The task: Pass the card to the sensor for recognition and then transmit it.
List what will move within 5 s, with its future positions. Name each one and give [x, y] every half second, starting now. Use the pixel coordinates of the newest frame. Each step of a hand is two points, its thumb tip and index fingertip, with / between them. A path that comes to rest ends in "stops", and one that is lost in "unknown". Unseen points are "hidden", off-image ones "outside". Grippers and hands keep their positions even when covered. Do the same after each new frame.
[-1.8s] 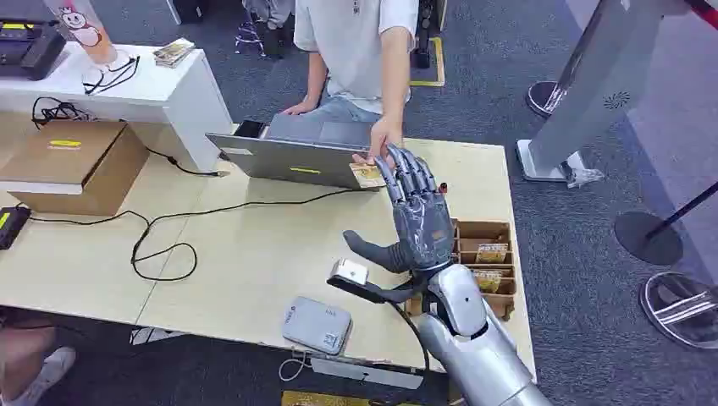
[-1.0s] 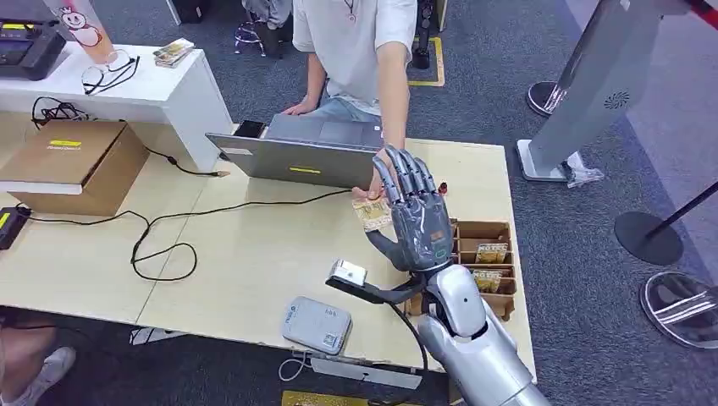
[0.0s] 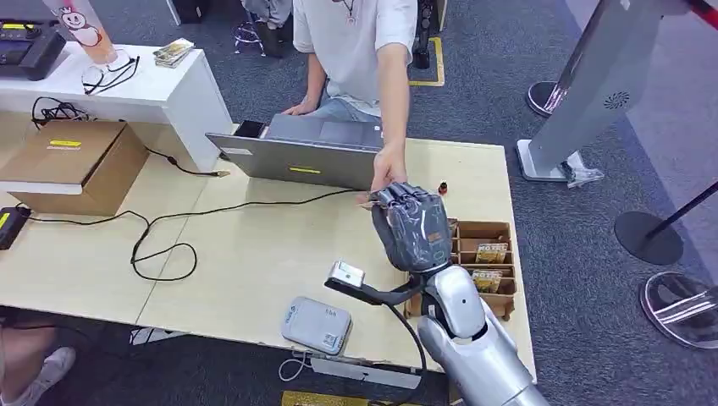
yellow printed card: [379, 204] [378, 203] [369, 212] [358, 224] [337, 250] [312, 278] [295, 301] [287, 314] [293, 315] [300, 318] [304, 320]
robot hand: [376, 209]/[372, 197] [374, 209]/[372, 197] [367, 216]/[368, 202] [358, 225]/[362, 207] [341, 247]/[344, 225] [319, 273]/[319, 247] [300, 295]/[299, 269] [291, 308]/[292, 282] [298, 309]/[299, 283] [306, 312]/[306, 286] [309, 313]/[307, 288]
human hand on the right: [374, 193]/[360, 202] [390, 169]/[390, 180] [349, 131]/[348, 140] [293, 89]/[289, 95] [279, 76]/[272, 81] [276, 71]/[266, 75] [278, 71]/[267, 75] [280, 74]/[271, 80] [285, 82]/[280, 91] [295, 93]/[293, 103] [305, 99]/[304, 110]
human hand on the left: [298, 111]/[283, 113] [298, 111]/[283, 113] [293, 106]/[279, 109] [287, 99]/[274, 103] [282, 86]/[269, 89] [277, 75]/[264, 76] [277, 76]/[263, 78] [279, 81]/[266, 84] [290, 92]/[278, 98] [310, 103]/[299, 111] [326, 106]/[315, 116]

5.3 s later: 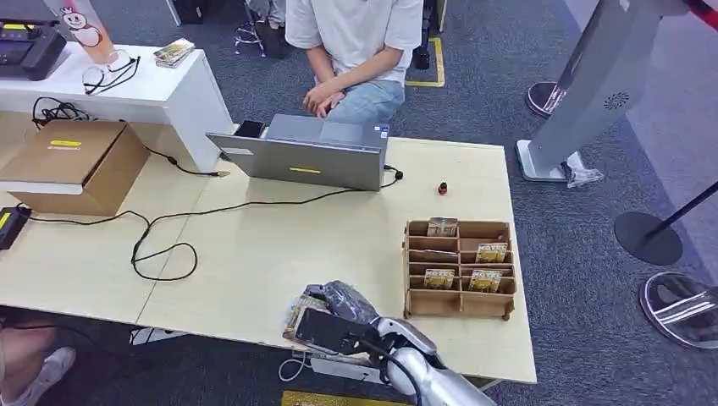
yellow printed card: [307, 320] [317, 313] stops
human hand on the right: [310, 100]/[310, 112] [333, 107]/[335, 118] [353, 96]/[356, 108] [372, 85]/[377, 98] [372, 83]/[378, 96] [367, 83]/[373, 96] [352, 86]/[357, 99] [335, 89]/[339, 102] [317, 93]/[320, 105] [314, 95]/[317, 107] [347, 88]/[347, 99]
human hand on the left: [332, 105]/[322, 116] [367, 108]/[361, 120] [389, 101]/[388, 113] [412, 93]/[415, 107] [410, 92]/[412, 106] [403, 92]/[402, 106] [388, 92]/[385, 105] [371, 91]/[367, 102] [355, 91]/[349, 100] [354, 96]/[351, 104] [370, 102]/[369, 110]

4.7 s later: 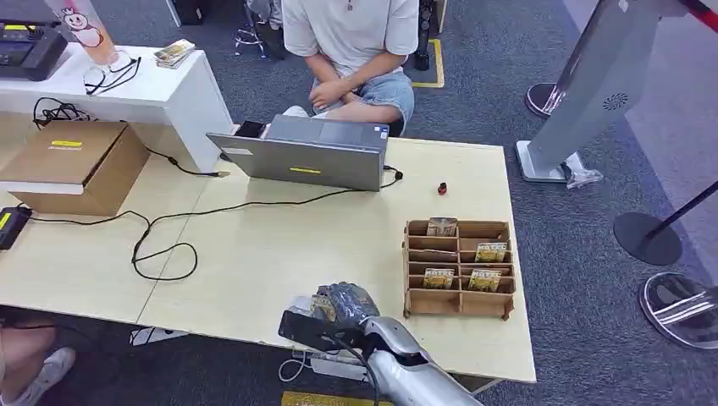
yellow printed card: [320, 312] [320, 312] [314, 306] [310, 297] [306, 292] [304, 285] [308, 273] [325, 250] [338, 234] [351, 218] [364, 204]
small red and black knob: [443, 188] [443, 188] [443, 188] [434, 194] [429, 194] stops
robot hand: [323, 311]/[319, 290] [323, 311]/[319, 290] [317, 306]/[313, 286] [313, 297]/[307, 277] [310, 291]/[305, 270] [307, 284]/[305, 262] [309, 273]/[312, 250] [327, 251]/[332, 229] [339, 236]/[343, 216] [351, 220]/[354, 202] [362, 206]/[369, 190]
human hand on the right: [313, 95]/[315, 108] [370, 83]/[368, 93] [435, 175]/[442, 188] [434, 176]/[445, 190] [432, 175]/[444, 188] [431, 173]/[444, 187] [431, 171]/[443, 185] [425, 161]/[436, 177] [416, 145]/[417, 168] [407, 130]/[398, 159] [401, 127]/[384, 161]
human hand on the left: [353, 98]/[351, 105] [380, 105]/[380, 113] [378, 110]/[376, 118] [379, 117]/[375, 124] stops

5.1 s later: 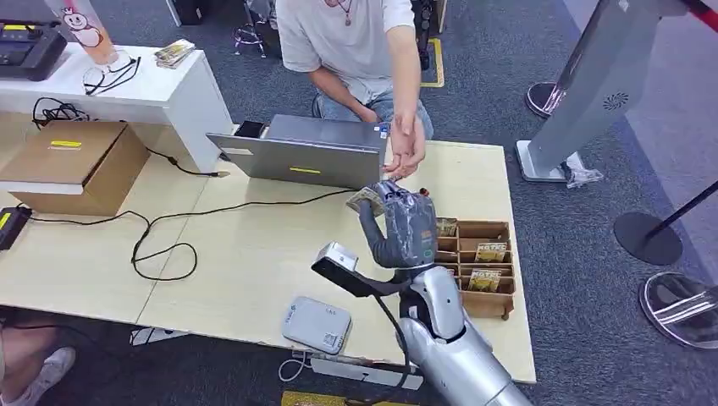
yellow printed card: [367, 202] [378, 193] hidden hidden [443, 146] [412, 126] [380, 106] [363, 95] [367, 96] stops
stack of printed cards: [174, 52] [174, 52] [174, 52] [174, 52] [174, 52] [174, 52] [174, 52] [177, 51] [186, 49] [258, 63] [359, 89]
robot hand: [363, 204]/[374, 188] [371, 196]/[376, 184] [363, 195]/[375, 165] [348, 210]/[375, 154] [343, 223]/[379, 151] [353, 234]/[390, 160] [363, 245]/[402, 169] [373, 255]/[412, 178] [383, 264]/[420, 187] [393, 276]/[429, 200] [398, 288]/[435, 213]
human hand on the right: [402, 137]/[386, 170] [383, 176]/[384, 193] [376, 194]/[353, 187] [431, 165]/[424, 166] [449, 139]/[451, 146] [413, 121]/[412, 128] [376, 102]/[372, 110] [357, 91]/[352, 99] [364, 90]/[358, 99] [372, 89]/[363, 102] [372, 89]/[361, 105]
human hand on the left: [377, 117]/[374, 124] [376, 117]/[374, 124] [376, 117]/[374, 124] [377, 116]/[374, 124] [352, 107]/[346, 113] [291, 84]/[277, 85] [230, 62]/[208, 56] [195, 47]/[169, 40] [199, 45]/[178, 41] [264, 56]/[250, 61] [358, 77]/[351, 93]

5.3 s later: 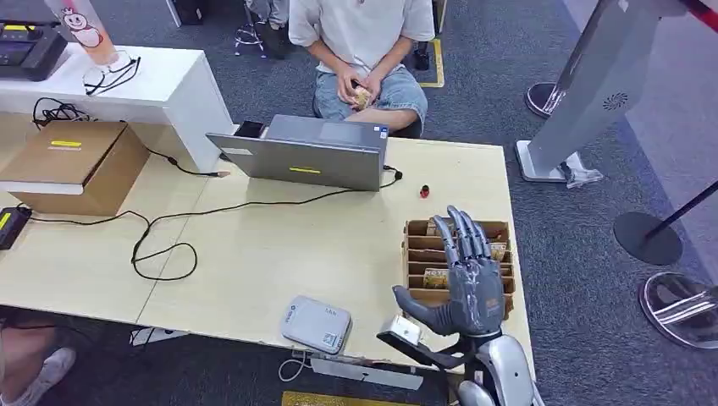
stack of printed cards: [358, 94] [351, 85] [344, 75] [348, 72] [354, 71] [352, 81] [343, 68] [342, 69] [343, 71] [348, 78] [356, 93]
robot hand: [398, 289]/[435, 218] [406, 287]/[435, 218] [414, 284]/[434, 218] [414, 286]/[431, 220] [412, 288]/[427, 223] [411, 289]/[425, 224] [411, 285]/[422, 218] [412, 277]/[421, 209] [417, 277]/[425, 210] [427, 278]/[434, 212] [436, 276]/[447, 210]
human hand on the left: [359, 82]/[352, 98] [351, 71]/[344, 86] [344, 60]/[335, 74] [346, 57]/[338, 70] [350, 55]/[344, 67] [349, 65]/[343, 79] [341, 52]/[335, 64] [341, 52]/[332, 65] [343, 54]/[333, 69] [347, 61]/[338, 76] [358, 80]/[349, 92]

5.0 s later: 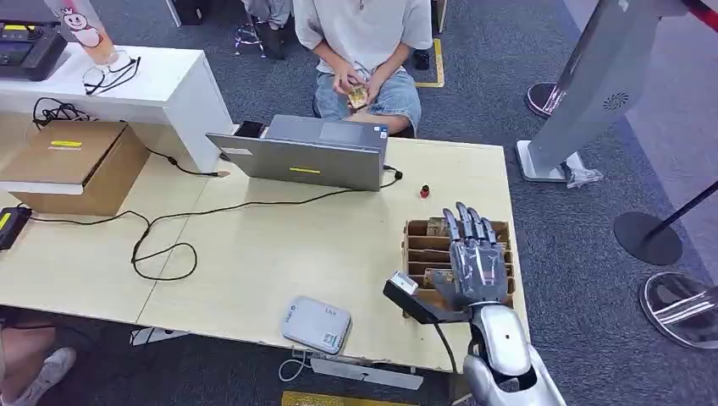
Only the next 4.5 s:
yellow printed card: [358, 98] [347, 92] [342, 87] [355, 78] [360, 83] stops
stack of printed cards: [356, 93] [344, 90] [340, 85] [345, 74] [357, 81] stops
robot hand: [436, 276]/[447, 210] [441, 276]/[453, 212] [442, 276]/[453, 213] [442, 275]/[452, 215] [438, 273]/[444, 222] [431, 271]/[438, 230] [430, 270]/[439, 237] [434, 266]/[444, 232] stops
human hand on the right: [366, 90]/[353, 109] [353, 87]/[341, 104] [344, 87]/[334, 105] [354, 89]/[342, 103] [362, 86]/[350, 102] stops
human hand on the left: [358, 80]/[349, 92] [346, 83]/[339, 96] [340, 82]/[335, 99] [346, 63]/[338, 84] [356, 78]/[352, 96] stops

